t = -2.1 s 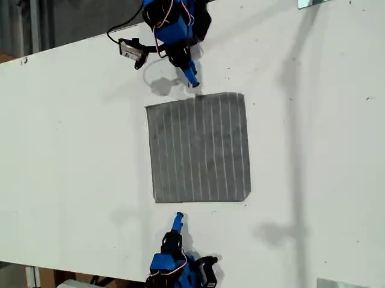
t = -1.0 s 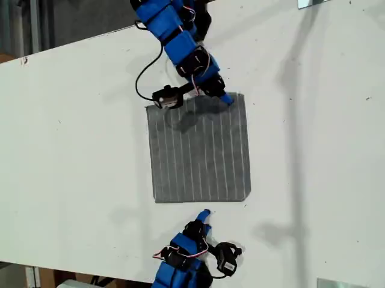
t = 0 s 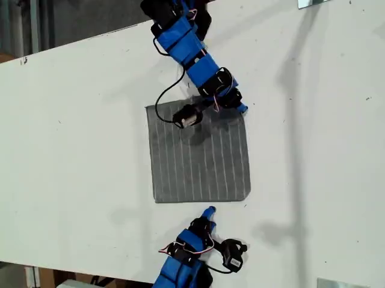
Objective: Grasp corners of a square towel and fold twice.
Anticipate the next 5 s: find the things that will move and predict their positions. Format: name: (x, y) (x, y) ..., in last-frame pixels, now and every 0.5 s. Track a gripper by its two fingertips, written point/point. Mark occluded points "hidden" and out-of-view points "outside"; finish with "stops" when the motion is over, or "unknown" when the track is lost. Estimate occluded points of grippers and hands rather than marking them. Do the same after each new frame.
gray striped towel: (199, 149) (198, 148) (198, 148) (199, 147) (199, 144) (200, 142) (202, 142) (201, 145) (194, 151) (187, 156) (183, 156)
robot's left gripper: (217, 219)/(218, 210) (219, 216)/(220, 207) (220, 213)/(222, 204) (220, 213)/(222, 204) (224, 213)/(226, 204) (241, 178)/(247, 168) (243, 176)/(243, 175) (255, 182)/(256, 182) (221, 191)/(221, 191) (184, 198)/(184, 198) (181, 202)/(181, 202)
robot's right gripper: (234, 98)/(225, 85) (232, 101)/(231, 100) (232, 90)/(220, 73) (222, 92)/(211, 75) (224, 92)/(223, 92) (227, 92)/(227, 92) (230, 92)/(229, 92) (239, 100)/(239, 100) (204, 113)/(204, 113) (161, 126)/(161, 126) (163, 123)/(162, 122)

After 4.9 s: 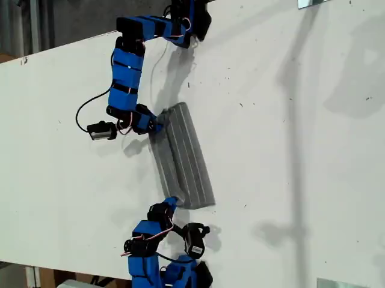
gray striped towel: (181, 157) (187, 155) (188, 156) (189, 157) (189, 156) (189, 156) (187, 148) (179, 128) (175, 106) (175, 98) (176, 113)
robot's left gripper: (177, 201)/(177, 201) (197, 201)/(197, 201) (202, 199)/(202, 198) (202, 207)/(204, 198) (196, 216)/(198, 206) (196, 216)/(198, 206) (198, 215)/(199, 205) (201, 216)/(202, 208) (194, 223)/(192, 214) (191, 223)/(187, 216) (179, 223)/(175, 216)
robot's right gripper: (158, 124)/(158, 123) (172, 119)/(172, 119) (179, 114)/(179, 114) (183, 110)/(178, 102) (170, 102)/(164, 91) (167, 103)/(159, 86) (170, 102)/(163, 88) (167, 82)/(167, 81) (166, 71)/(166, 71) (169, 62)/(169, 62) (159, 95)/(159, 94)

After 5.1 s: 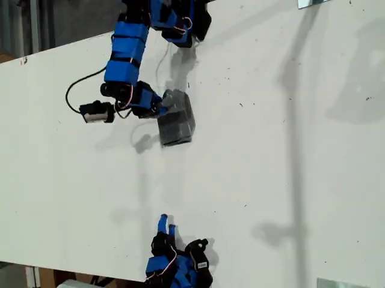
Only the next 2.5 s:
gray striped towel: (176, 118) (176, 121) (179, 127) stops
robot's right gripper: (162, 110)/(161, 109) (172, 129)/(169, 123) (159, 127)/(153, 113) (158, 101)/(157, 87) (178, 83)/(182, 74) (196, 76)/(196, 68)

